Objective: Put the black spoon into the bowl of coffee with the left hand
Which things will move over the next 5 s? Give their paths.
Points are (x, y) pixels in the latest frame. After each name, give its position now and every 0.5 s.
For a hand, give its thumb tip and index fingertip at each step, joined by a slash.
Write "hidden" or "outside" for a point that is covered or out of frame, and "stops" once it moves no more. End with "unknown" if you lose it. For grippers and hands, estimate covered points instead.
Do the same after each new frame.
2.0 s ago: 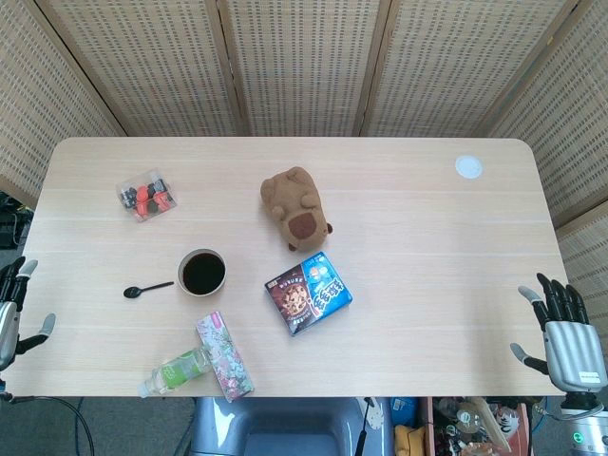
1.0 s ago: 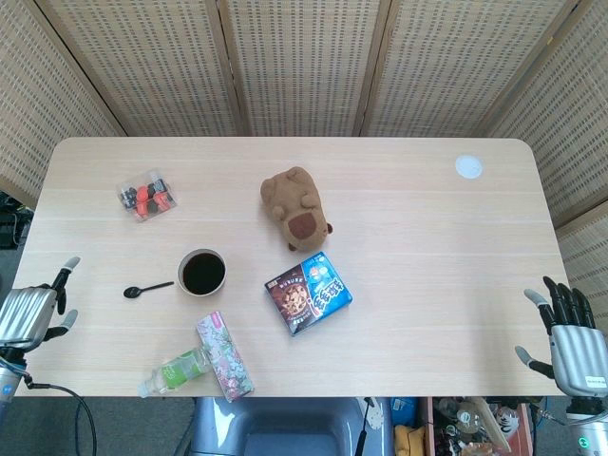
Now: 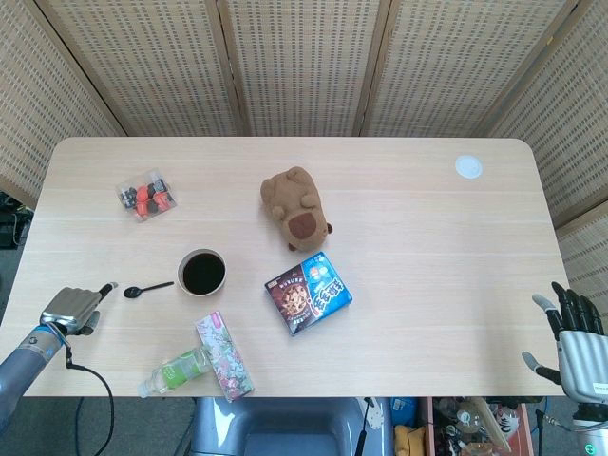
black spoon: (146, 289) (148, 289) (155, 287) (157, 287) (158, 287) (162, 288) (164, 289) (164, 289) (163, 290) (155, 296) (146, 308)
left robot hand: (98, 313)/(116, 284) (107, 314)/(124, 289) (118, 319)/(135, 293) (123, 320)/(143, 294) (132, 323)/(153, 298) (144, 323)/(164, 298) (149, 314)/(166, 288) (151, 306)/(168, 280) (152, 306)/(168, 281) (137, 315)/(155, 290) (124, 315)/(141, 287)
right robot hand: (523, 353)/(534, 295) (527, 355)/(538, 297) (530, 357)/(541, 299) (532, 358)/(544, 301) (537, 361)/(550, 304) (540, 363)/(554, 306) (542, 364)/(556, 307) (544, 366)/(558, 308) (544, 366)/(559, 309) (542, 366)/(557, 308) (540, 364)/(554, 307)

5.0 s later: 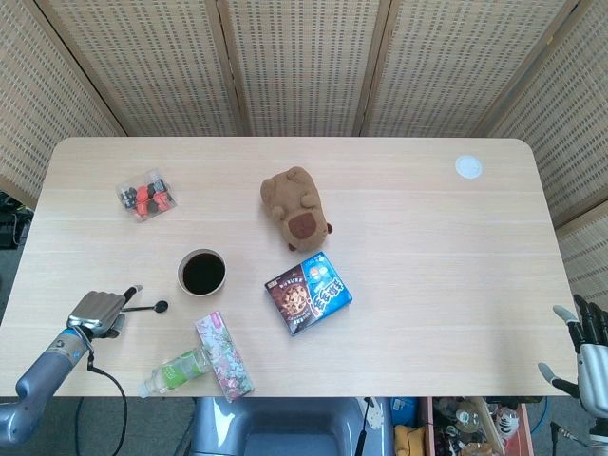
black spoon: (146, 308) (146, 308) (146, 308) (146, 308) (146, 308) (146, 308) (146, 309) (146, 310) (147, 310) (150, 300) (157, 280)
left robot hand: (124, 315)/(141, 287) (120, 298)/(124, 276) (123, 309)/(126, 292) (129, 311)/(133, 297) (139, 312)/(142, 299) (139, 312)/(140, 303) (138, 313)/(139, 306) (139, 313)/(139, 307) (139, 313)/(140, 308) (140, 301)/(141, 295) (144, 280)/(147, 274)
right robot hand: (540, 364)/(554, 307) (538, 364)/(553, 307) (540, 365)/(555, 308) (541, 367)/(556, 309) (543, 368)/(560, 311) (546, 369)/(563, 312) stops

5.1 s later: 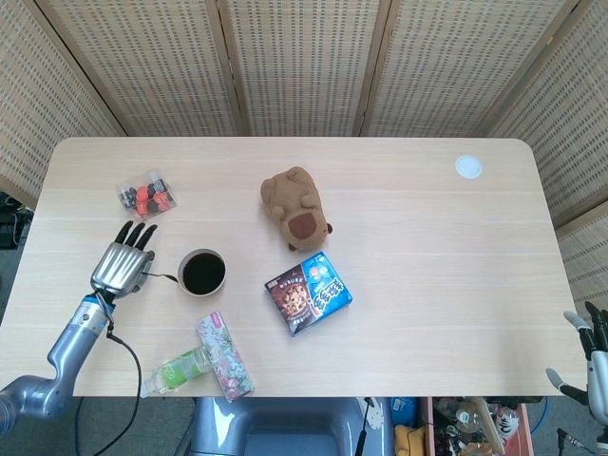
black spoon: (159, 276) (178, 263) (200, 263) hidden hidden hidden hidden hidden hidden hidden hidden
left robot hand: (145, 276)/(148, 270) (166, 259)/(170, 254) (199, 257)/(203, 252) (215, 262)/(219, 258) (216, 260)/(220, 257) (211, 260)/(215, 256) (215, 261)/(218, 257) (213, 261)/(217, 258) (217, 262)/(221, 259) (211, 259)/(215, 255) (203, 258)/(215, 241)
right robot hand: (547, 370)/(564, 313) (547, 371)/(566, 314) (549, 372)/(568, 315) (554, 374)/(575, 318) (559, 377)/(581, 320) stops

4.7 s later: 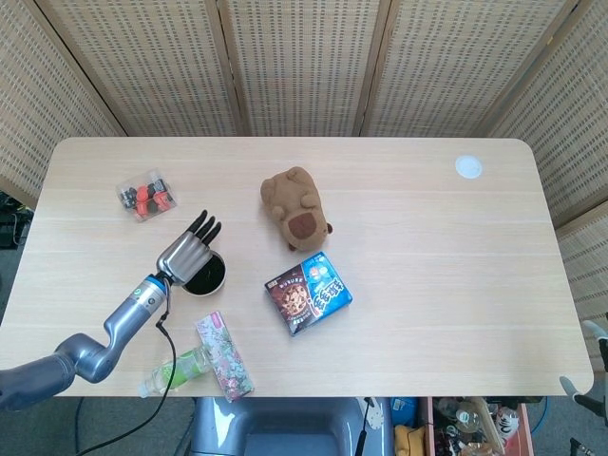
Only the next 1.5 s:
left robot hand: (204, 257)/(208, 254) (202, 258)/(219, 233) (166, 257)/(189, 216) (114, 278)/(117, 228)
right robot hand: (561, 378)/(584, 322) (560, 377)/(583, 321) (557, 372)/(578, 315) (541, 363)/(557, 306)

